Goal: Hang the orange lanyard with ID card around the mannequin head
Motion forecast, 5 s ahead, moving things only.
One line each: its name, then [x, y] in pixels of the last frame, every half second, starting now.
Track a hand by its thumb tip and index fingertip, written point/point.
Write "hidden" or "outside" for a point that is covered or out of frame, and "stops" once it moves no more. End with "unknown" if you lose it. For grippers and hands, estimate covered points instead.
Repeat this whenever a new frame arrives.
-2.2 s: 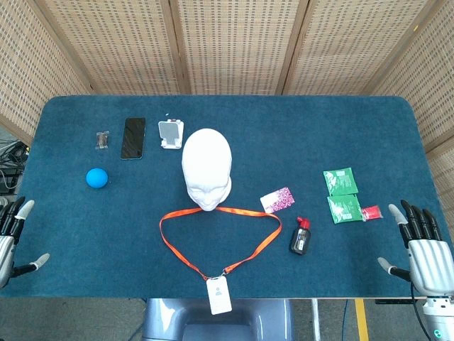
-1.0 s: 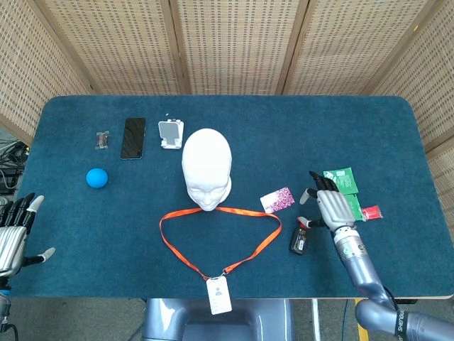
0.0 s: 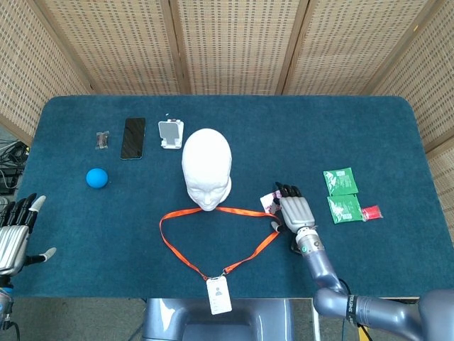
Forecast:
left robot hand: [55, 249]/[45, 197] [56, 248]/[46, 196] [70, 242]/[64, 194] [109, 224]/[113, 191] [144, 213]/[150, 197] [161, 219]/[165, 206] [167, 221]/[171, 209] [167, 221]/[170, 211] [165, 220]/[168, 213] stops
right robot hand: [272, 223]/[272, 212] [272, 220]/[272, 213] [271, 218]/[271, 214] [268, 220]/[269, 215] [266, 221]/[268, 217] [266, 222]/[267, 218] stops

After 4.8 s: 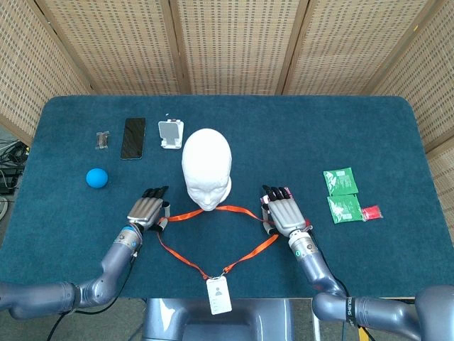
orange lanyard with ID card: [219, 258] [219, 258] [216, 260] [214, 261] [211, 249] [209, 207] [206, 191] [206, 174] [208, 173] [212, 189] [214, 193]
left robot hand: [166, 220]/[168, 216] [168, 216]/[170, 212] [163, 216]/[166, 212] [156, 215]/[159, 211] [155, 210]/[158, 207] [152, 185]/[155, 182] [143, 167]/[147, 164] [142, 150]/[144, 147] [143, 148]/[142, 132] [148, 158]/[141, 109] [138, 185]/[138, 131]
right robot hand: [264, 223]/[266, 220] [262, 223]/[264, 220] [259, 229]/[260, 225] [255, 232]/[256, 228] [254, 216]/[255, 212] [253, 193]/[255, 189] [256, 169]/[258, 166] [261, 148]/[263, 144] [264, 143]/[265, 127] [267, 148]/[268, 102] [292, 163]/[295, 108]

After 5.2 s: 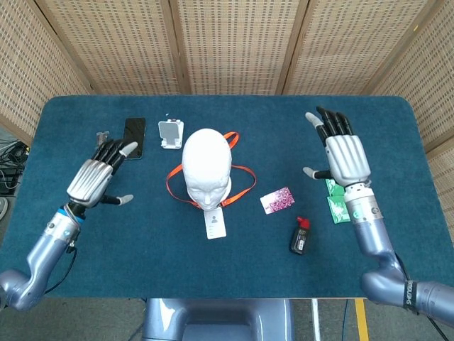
orange lanyard with ID card: [214, 193] [214, 193] [214, 193] [214, 193] [214, 193] [215, 194] [216, 199] [216, 212] [216, 218] [214, 223] [214, 223]
left robot hand: [133, 197]/[137, 143] [141, 226]/[159, 188] [162, 230]/[186, 209] [177, 236]/[199, 218] [189, 237]/[207, 222] [195, 239]/[212, 225] [196, 246]/[215, 233] [194, 265]/[214, 253] [194, 273]/[214, 262] [190, 263]/[209, 254] [154, 227]/[177, 212]
right robot hand: [304, 169]/[306, 114] [342, 217]/[344, 166] [363, 250]/[366, 199] [363, 253]/[366, 203] [361, 255]/[363, 204] [362, 254]/[365, 203] stops

